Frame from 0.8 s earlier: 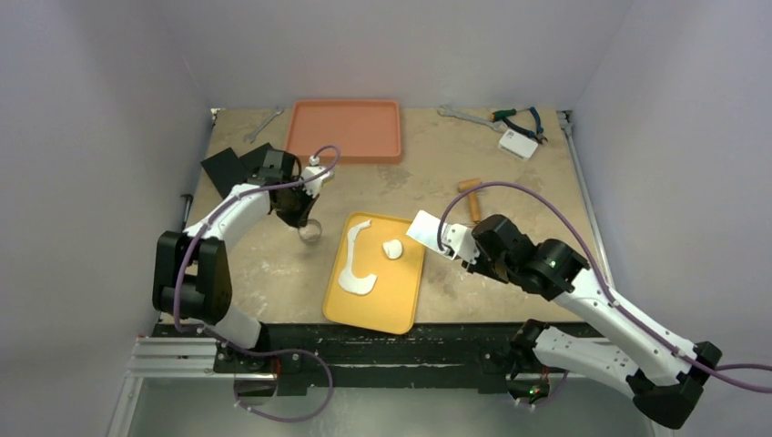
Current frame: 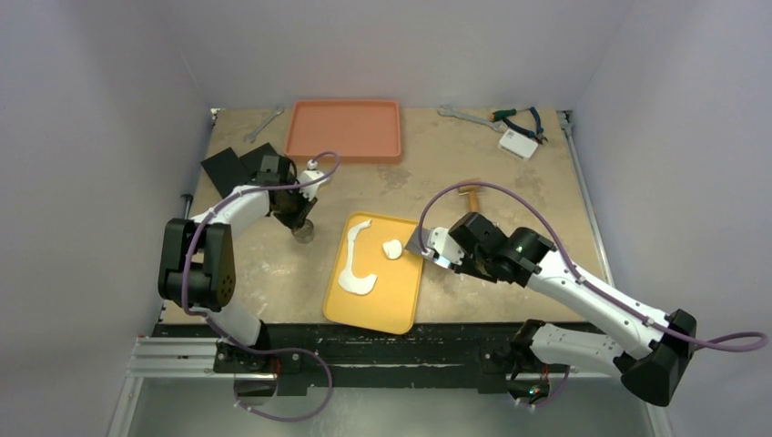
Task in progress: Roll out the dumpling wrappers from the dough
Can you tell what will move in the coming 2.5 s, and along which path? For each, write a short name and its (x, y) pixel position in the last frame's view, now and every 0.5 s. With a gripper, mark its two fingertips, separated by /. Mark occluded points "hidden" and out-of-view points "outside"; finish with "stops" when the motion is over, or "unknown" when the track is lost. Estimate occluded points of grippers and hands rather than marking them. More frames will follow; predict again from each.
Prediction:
metal scraper: (423, 244) (422, 236) (420, 228) (421, 236) (423, 246) (422, 256)
robot's left gripper: (299, 221)/(303, 224) (305, 177)/(320, 188) (335, 210)/(352, 217) (338, 216)/(354, 217) (344, 217)/(353, 217) (347, 219)/(351, 219)
robot's right gripper: (485, 267)/(488, 256) (466, 259)/(470, 249) (467, 258)/(473, 248) (482, 261)/(487, 252) (482, 269)/(486, 258) (479, 280)/(480, 269)

